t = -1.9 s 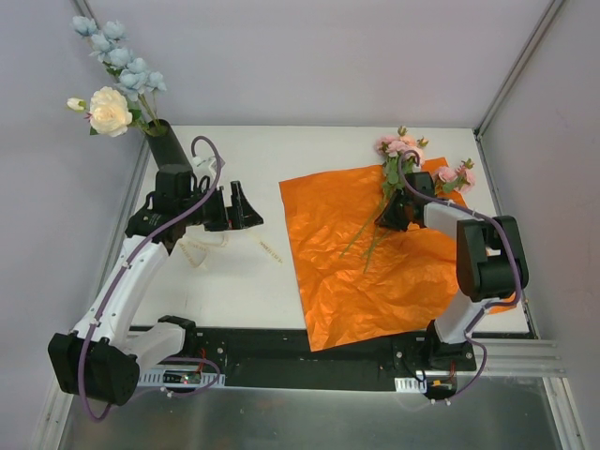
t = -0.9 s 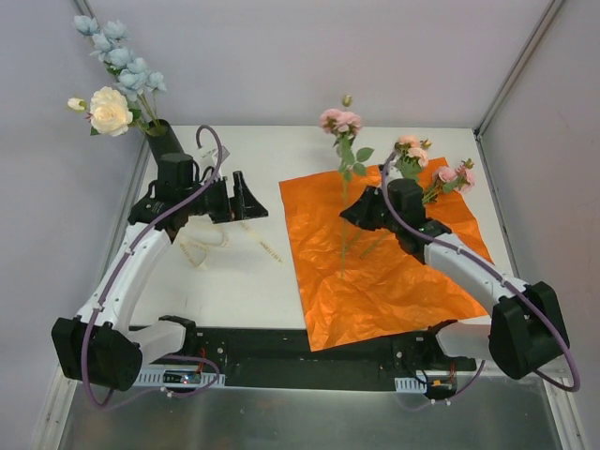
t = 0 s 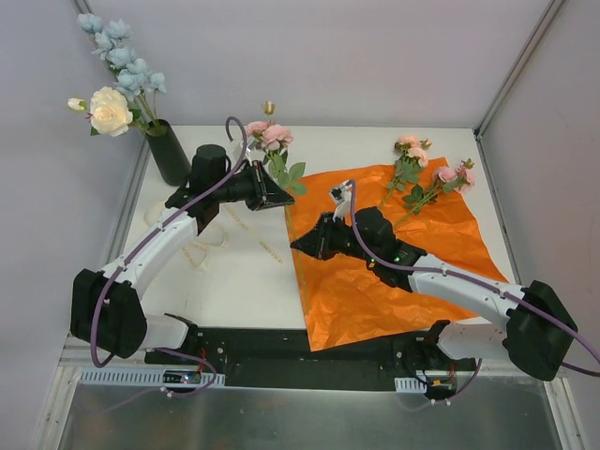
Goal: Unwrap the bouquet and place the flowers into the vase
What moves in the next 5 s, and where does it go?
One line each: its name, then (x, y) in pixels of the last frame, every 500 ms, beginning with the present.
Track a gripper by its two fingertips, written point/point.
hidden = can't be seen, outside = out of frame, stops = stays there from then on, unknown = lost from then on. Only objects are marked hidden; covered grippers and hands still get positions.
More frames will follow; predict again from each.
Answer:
pink rose stem with paired blooms: (282, 178) (215, 121) (148, 63) (120, 44) (122, 53) (125, 63) (127, 72) stops
robot's left gripper: (292, 198)/(293, 197) (265, 166)/(266, 166) (163, 67)/(165, 67) (136, 44)/(139, 44) (143, 88)/(147, 88) (145, 119)/(175, 113) (183, 148)/(212, 141) (239, 207)/(261, 200) (246, 220)/(267, 214) stops
robot's right gripper: (292, 244)/(292, 244) (292, 242)/(311, 237) (298, 239)/(320, 233) (300, 241)/(322, 234) (306, 238)/(330, 234) (309, 232)/(334, 231) (334, 217)/(360, 225) (386, 211)/(403, 225) (406, 212)/(414, 224) (401, 214)/(406, 224) (400, 212)/(403, 220)

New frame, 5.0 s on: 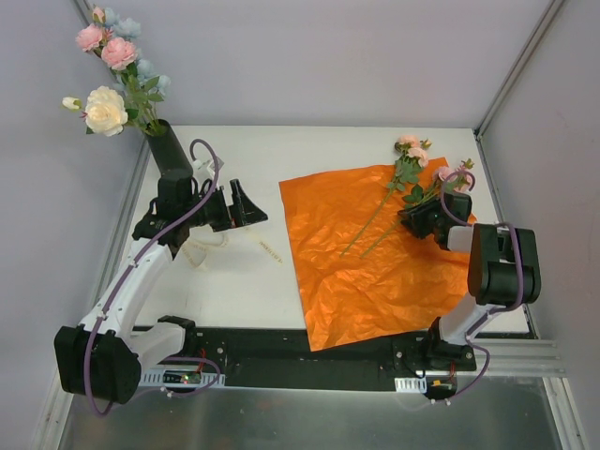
pink rose stem with staggered blooms: (429, 197) (431, 199) (423, 184) (368, 169) (296, 185) (291, 189) (249, 146) (166, 53) (147, 40) (130, 56) (162, 83)
robot's left gripper: (246, 219)/(267, 215) (242, 219)/(264, 216) (247, 222)/(267, 219) (262, 212)/(278, 207) (290, 208)/(298, 204) (295, 202)/(296, 202) (256, 159)/(257, 159) (165, 63)/(167, 63) (138, 41)/(140, 41) (132, 71)/(133, 71) (138, 106)/(161, 101)
robot's right gripper: (400, 212)/(403, 220) (403, 216)/(403, 216) (410, 199)/(410, 199) (349, 207)/(349, 207) (294, 239)/(294, 239) (288, 241)/(291, 240) (298, 230)/(317, 228) (300, 231)/(319, 229) (300, 231)/(319, 228) (301, 231)/(320, 229) (311, 223)/(335, 227)

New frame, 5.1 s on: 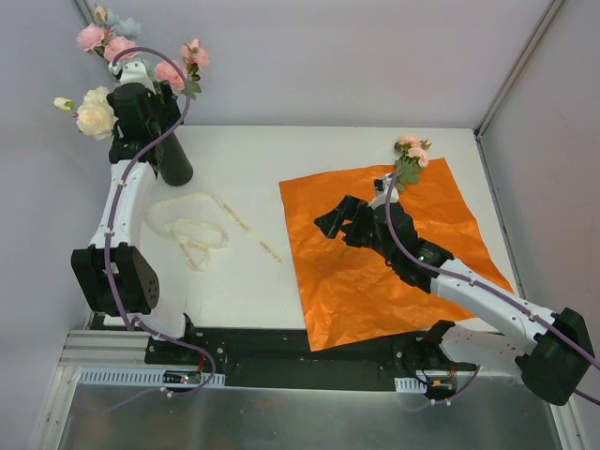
peach rose stem: (397, 181) (397, 181) (397, 181) (397, 181) (397, 181) (397, 181) (395, 178) (390, 164) (355, 173) (323, 185) (318, 185)
robot's left gripper: (137, 113)/(170, 106) (173, 130)/(205, 121) (241, 204)/(264, 200) (243, 215)/(265, 211) (243, 215)/(266, 211) (243, 215)/(266, 211) (245, 216)/(267, 212) (248, 213)/(268, 209) (280, 192)/(297, 186) (324, 197)/(332, 195) (329, 196)/(330, 196)
robot's right gripper: (317, 220)/(341, 226) (342, 210)/(366, 224) (386, 196)/(405, 214) (399, 201)/(407, 213) (389, 192)/(393, 203) (386, 191)/(388, 198) (386, 192)/(386, 192) (386, 173)/(386, 173) (344, 198)/(344, 198) (320, 214)/(320, 214) (319, 216)/(324, 220)

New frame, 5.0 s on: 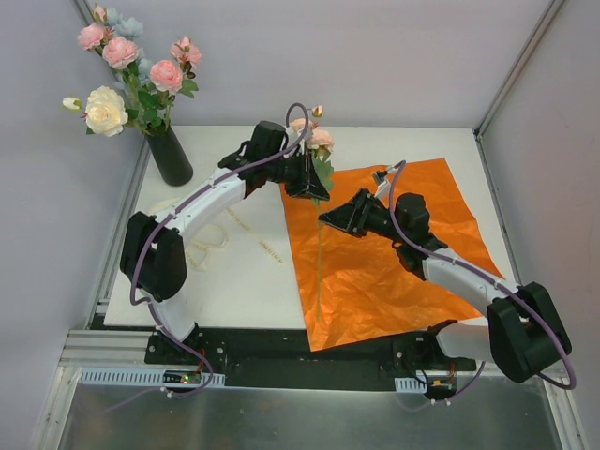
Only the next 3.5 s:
peach rose stem: (318, 185) (254, 96) (133, 34) (126, 44) (120, 56) (122, 62) (124, 69) (126, 75)
robot's left gripper: (328, 196)/(329, 195) (269, 128)/(271, 129) (145, 33)/(148, 33) (116, 25)/(118, 24) (138, 76)/(141, 75) (147, 116)/(171, 110) (184, 130)/(215, 121) (261, 180)/(285, 181)
robot's right gripper: (319, 216)/(326, 220) (333, 219)/(346, 222) (337, 219)/(351, 223) (336, 217)/(351, 221) (337, 216)/(352, 220) (338, 216)/(353, 222) (354, 207)/(375, 221) (374, 199)/(398, 214)

